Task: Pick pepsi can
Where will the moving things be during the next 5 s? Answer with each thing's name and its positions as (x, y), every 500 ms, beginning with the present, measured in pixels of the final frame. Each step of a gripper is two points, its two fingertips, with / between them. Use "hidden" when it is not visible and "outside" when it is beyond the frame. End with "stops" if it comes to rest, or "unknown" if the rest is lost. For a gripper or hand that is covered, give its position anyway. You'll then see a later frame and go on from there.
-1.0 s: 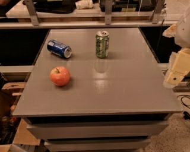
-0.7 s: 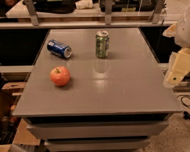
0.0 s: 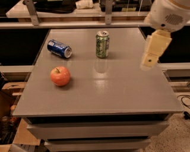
robot gripper: (145, 69)/(145, 22) (120, 56)/(125, 12) (95, 45)/(104, 4) (90, 42)/(99, 3) (82, 37)/(92, 0) (70, 33)/(85, 2) (57, 31)/(82, 4) (47, 35)/(80, 13) (39, 39)/(76, 20) (35, 44)/(72, 27) (35, 48)/(72, 32)

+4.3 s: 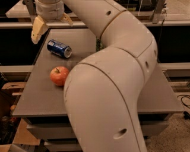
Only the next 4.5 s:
blue pepsi can: (59, 49) (59, 49) (59, 49) (59, 49) (59, 49) (58, 49) (57, 47) (57, 42) (57, 35) (57, 31)
robot gripper: (35, 43)/(72, 25) (35, 47)/(72, 30) (36, 51)/(72, 35) (37, 54)/(72, 39) (43, 57)/(71, 44) (51, 57)/(68, 47) (53, 54)/(67, 45) (52, 50)/(68, 42) (52, 43)/(69, 36) (51, 39)/(69, 33)

